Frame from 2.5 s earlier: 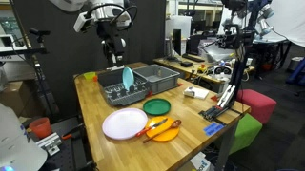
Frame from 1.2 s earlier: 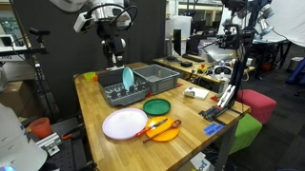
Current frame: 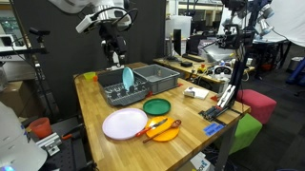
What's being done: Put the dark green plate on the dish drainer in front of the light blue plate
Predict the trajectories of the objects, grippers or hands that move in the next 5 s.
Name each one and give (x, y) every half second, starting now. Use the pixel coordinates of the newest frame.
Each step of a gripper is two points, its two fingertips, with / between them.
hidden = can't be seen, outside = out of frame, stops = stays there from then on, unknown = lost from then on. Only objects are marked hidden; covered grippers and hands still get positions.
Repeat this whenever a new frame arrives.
gripper: (124, 64)/(114, 66) (124, 67)/(112, 68) (125, 67)/(113, 68) (136, 68)/(122, 69) (145, 69)/(130, 70) (145, 69)/(130, 70) (145, 72)/(131, 73) (150, 81)/(137, 80) (150, 81)/(137, 80) (153, 81)/(139, 80) (162, 87)/(149, 86)

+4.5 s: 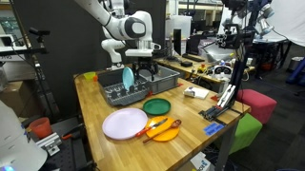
dark green plate: (157, 107) (157, 107) (157, 107) (157, 107) (157, 107) (157, 107) (157, 107) (156, 107) (155, 105) (159, 101) (169, 93)
gripper: (153, 81)/(140, 80) (163, 88)/(149, 86) (164, 87)/(151, 86) (165, 94)/(152, 93) (171, 98)/(159, 99) (175, 100)/(162, 101) (176, 102)/(163, 103) (173, 104)/(164, 105) (170, 105)/(167, 105) (171, 102)/(170, 103) (180, 87)/(180, 88)

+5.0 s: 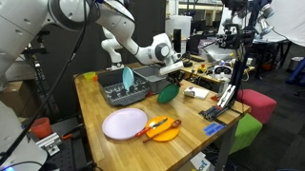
dark green plate: (169, 93) (174, 89) (177, 88) (173, 88) (169, 88) (164, 88) (164, 88) (160, 86) (155, 84) (150, 82) (147, 84)
gripper: (180, 87)/(180, 88) (185, 80)/(184, 80) (185, 77)/(184, 77) (181, 79)/(181, 80) (178, 79)/(178, 80) (174, 80)/(174, 81) (174, 80)/(173, 81) (177, 79)/(176, 79) (170, 75)/(169, 76) (160, 72)/(159, 73) (157, 73)/(157, 74)

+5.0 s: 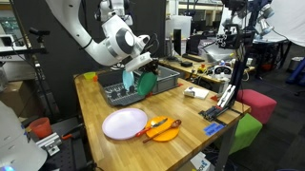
dark green plate: (147, 84) (137, 80) (127, 78) (124, 80) (121, 82) (119, 83) (119, 82) (118, 82) (117, 71) (112, 64) (111, 63)
gripper: (157, 73)/(157, 74) (151, 68)/(151, 68) (136, 65)/(135, 66) (135, 66)/(134, 66) (130, 70)/(129, 70) (128, 73)/(127, 73) (128, 73)/(127, 73) (128, 71)/(127, 71) (126, 60)/(125, 60) (117, 49)/(117, 50) (117, 49)/(117, 50)

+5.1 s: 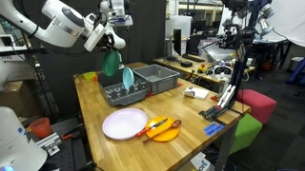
dark green plate: (112, 63) (112, 60) (113, 59) (114, 63) (113, 66) (112, 66) (111, 66) (111, 67) (111, 68) (113, 71) (113, 71)
gripper: (117, 49)/(117, 50) (118, 47)/(117, 48) (117, 43)/(116, 44) (118, 51)/(117, 52) (117, 51)/(117, 52) (114, 52)/(113, 53) (114, 52)/(114, 53) (114, 53)/(114, 54) (115, 54)/(114, 55) (119, 58)/(118, 59) (118, 58)/(118, 59)

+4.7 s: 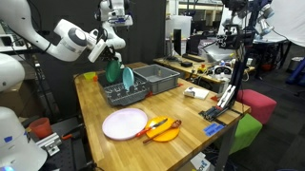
dark green plate: (113, 71) (113, 71) (112, 72) (112, 75) (115, 76) (115, 74) (115, 75) (115, 75) (118, 76) (120, 78) (122, 78)
gripper: (118, 58)/(118, 59) (118, 58)/(118, 59) (117, 59)/(117, 59) (116, 62)/(116, 63) (122, 62)/(121, 63) (119, 61)/(119, 61) (118, 62)/(118, 63) (119, 63)/(119, 63) (122, 64)/(121, 64) (124, 64)/(124, 65) (127, 66)/(127, 66)

